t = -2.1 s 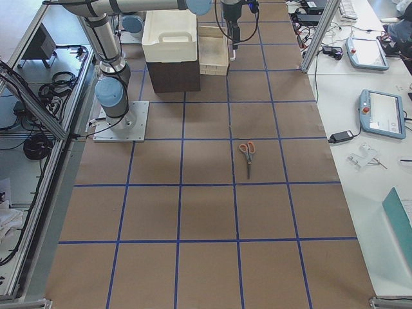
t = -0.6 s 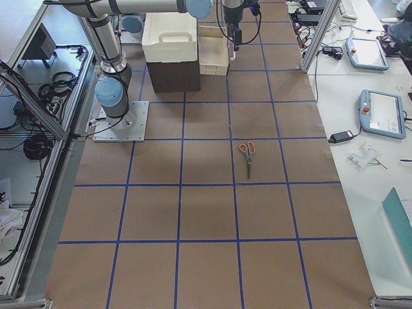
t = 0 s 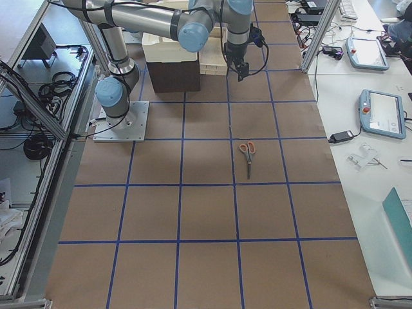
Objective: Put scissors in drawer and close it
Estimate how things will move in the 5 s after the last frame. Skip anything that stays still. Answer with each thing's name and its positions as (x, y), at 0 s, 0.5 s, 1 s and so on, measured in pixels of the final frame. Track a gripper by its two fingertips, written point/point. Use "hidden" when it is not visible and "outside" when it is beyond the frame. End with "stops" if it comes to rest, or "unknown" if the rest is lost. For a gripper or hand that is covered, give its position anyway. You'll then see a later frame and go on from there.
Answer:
left gripper: (239, 81)/(243, 75) (242, 108)/(255, 107) (245, 135)/(266, 138) (243, 144)/(263, 145) (242, 153)/(260, 153) (241, 162)/(257, 160) (243, 161)/(255, 160) (244, 161)/(253, 160) (246, 159)/(252, 159) (246, 157)/(251, 157) (246, 155)/(251, 155)

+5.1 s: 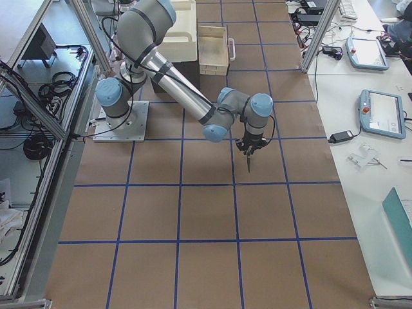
orange-handled scissors: (248, 153) (237, 114) (226, 76) (217, 46) (216, 44) (215, 41) (214, 39) (214, 43) (214, 47) stops
left gripper: (247, 154)/(251, 154) (235, 116)/(240, 116) (224, 77)/(229, 77) (215, 47)/(220, 47) (214, 44)/(219, 44) (213, 41)/(218, 41) (211, 39)/(218, 39) (210, 36)/(221, 37) (208, 34)/(224, 35) (208, 32)/(225, 34) (212, 29)/(226, 35)

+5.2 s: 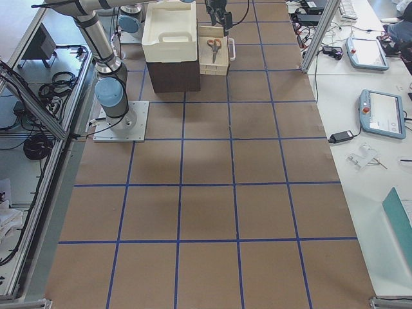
orange-handled scissors: (214, 49) (214, 49) (214, 49) (214, 49) (214, 49) (213, 49) (210, 49) (208, 48) (208, 48) stops
wooden drawer with white handle: (214, 50) (214, 50) (214, 50) (214, 50) (214, 50) (212, 50) (210, 50) (208, 50) (208, 50) stops
left gripper: (214, 28)/(226, 35) (215, 29)/(221, 36) (215, 30)/(217, 37) (215, 31)/(216, 37) (214, 31)/(216, 38) (214, 32)/(215, 39) stops
right gripper: outside outside (251, 36)/(251, 32) (245, 42)/(245, 38) (238, 48)/(239, 44) (235, 47)/(236, 43) (232, 46)/(233, 42) (230, 45)/(230, 41) (227, 43)/(228, 40) (223, 42)/(225, 38) (220, 40)/(222, 37)

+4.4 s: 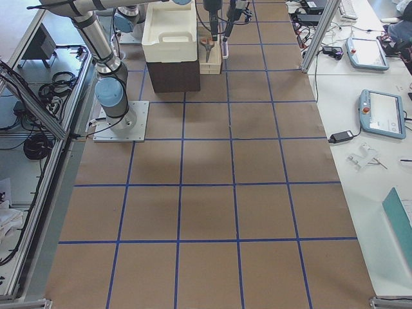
wooden drawer with white handle: (207, 50) (205, 49) (203, 49) (200, 49) (196, 49) (190, 49) (187, 48) stops
right gripper: (224, 42)/(225, 38) (221, 41)/(222, 37) (218, 40)/(219, 36) (214, 39)/(216, 35) (211, 39)/(212, 35) (205, 37)/(206, 34) (203, 34)/(204, 30) (206, 29)/(207, 26) (209, 24)/(210, 21) (211, 19)/(212, 15) outside

